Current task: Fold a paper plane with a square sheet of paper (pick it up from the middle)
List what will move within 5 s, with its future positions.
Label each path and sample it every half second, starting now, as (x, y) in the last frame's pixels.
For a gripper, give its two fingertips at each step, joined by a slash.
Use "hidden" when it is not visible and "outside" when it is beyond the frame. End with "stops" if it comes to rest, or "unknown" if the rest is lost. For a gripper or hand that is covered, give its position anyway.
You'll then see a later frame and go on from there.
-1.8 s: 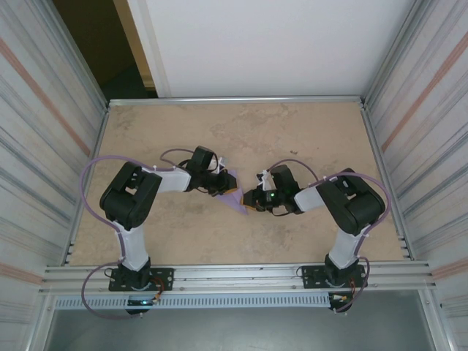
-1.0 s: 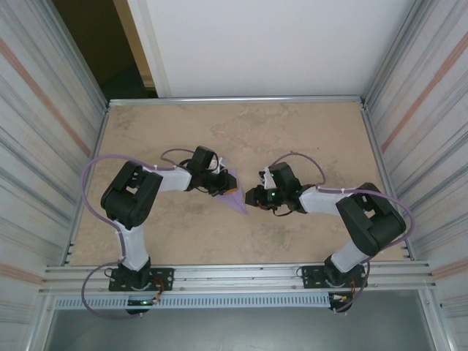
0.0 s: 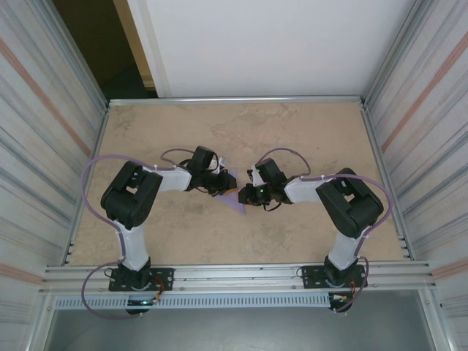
robot's right gripper: (238, 199)/(240, 199) (238, 198)/(239, 198) (238, 195)/(238, 195) (238, 197)/(238, 197) (238, 197)/(238, 197) (237, 196)/(240, 198) (246, 195)/(250, 196) (236, 200)/(239, 201) (238, 203)/(240, 203) stops

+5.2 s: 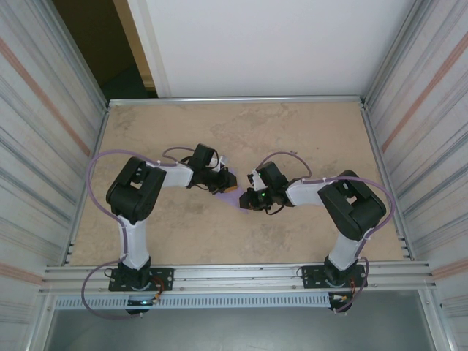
robot's right gripper: (239, 205)/(241, 205) (239, 204)/(241, 204) (245, 191)/(248, 191) (237, 196)/(238, 196) (238, 201)/(238, 201) (241, 206)/(241, 206) (252, 218)/(252, 218) (239, 199)/(239, 199) (240, 203)/(240, 203) stops

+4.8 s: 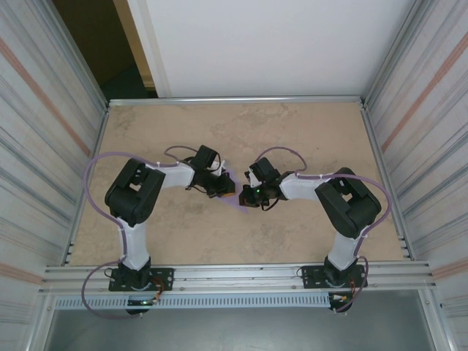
purple folded paper: (228, 188) (228, 188) (228, 188) (228, 188) (228, 181) (228, 175) (228, 167) (230, 155) (234, 153) (237, 151) (237, 149)
robot's left gripper: (235, 193)/(236, 192) (222, 178)/(223, 177) (208, 167)/(209, 166) (201, 162)/(203, 160) (210, 185)/(214, 182) (210, 183)/(214, 179) (213, 166)/(218, 160) (233, 160)/(236, 157) (236, 160)/(238, 158) stops
robot's right gripper: (241, 203)/(241, 203) (241, 203)/(241, 203) (240, 203)/(241, 203) (242, 186)/(248, 188) (239, 185)/(245, 186) (236, 185)/(236, 185) (236, 159)/(236, 159) (239, 153)/(239, 153) (240, 150)/(240, 150) (241, 149)/(242, 151) (259, 148)/(265, 153)

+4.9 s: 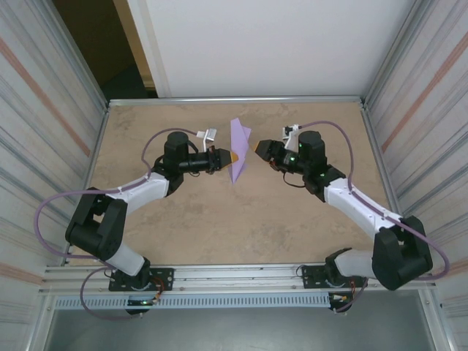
purple folded paper: (239, 148) (228, 153) (216, 157) (216, 167) hidden (222, 178) (223, 178) (225, 178) (232, 181) (239, 185) (243, 187)
robot's left gripper: (238, 159)/(238, 159) (228, 157)/(229, 157) (212, 164)/(213, 165) (215, 177)/(216, 179) (221, 181)/(226, 185) (240, 195)/(251, 197) (214, 176)/(225, 173) (213, 179)/(222, 176) (230, 192)/(234, 188) stops
robot's right gripper: (254, 147)/(259, 152) (274, 156)/(284, 162) (288, 167)/(299, 174) (293, 171)/(304, 178) (292, 172)/(303, 179) (292, 171)/(304, 180) (288, 171)/(300, 181) (283, 174)/(295, 184) (259, 185)/(270, 194) (248, 197)/(255, 205) (246, 192)/(251, 198)

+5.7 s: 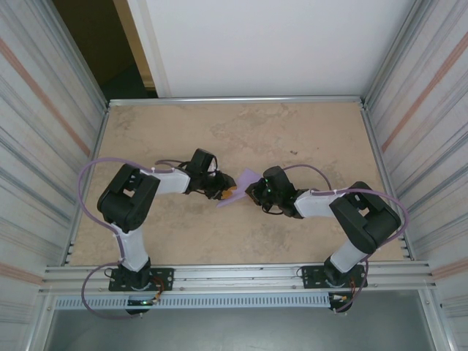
purple folded paper: (242, 187) (244, 186) (252, 181) (253, 182) (252, 186) (251, 189) (249, 191) stops
robot's left gripper: (232, 193)/(236, 189) (227, 186)/(235, 182) (234, 190)/(244, 196) (243, 192)/(249, 201) (245, 195)/(249, 201) (245, 197)/(246, 199) (242, 197)/(242, 197) (246, 198)/(246, 198) (247, 197)/(247, 197) (247, 197)/(247, 197) (245, 200)/(245, 200)
robot's right gripper: (247, 191)/(248, 192) (252, 191)/(252, 192) (257, 186)/(257, 186) (258, 187)/(258, 187) (255, 188)/(256, 189) (255, 181)/(260, 192) (270, 174)/(279, 186) (262, 182)/(275, 191) (253, 185)/(267, 192) stops

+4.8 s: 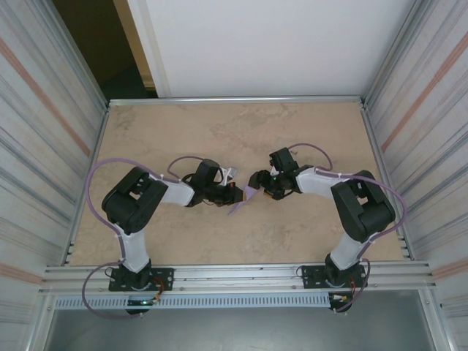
robot's left gripper: (246, 199)/(246, 199) (243, 201)/(245, 200) (237, 200)/(242, 199) (235, 205)/(241, 205) (236, 206)/(239, 206) (236, 205)/(238, 205) (234, 201)/(240, 201) (231, 204)/(239, 204) stops

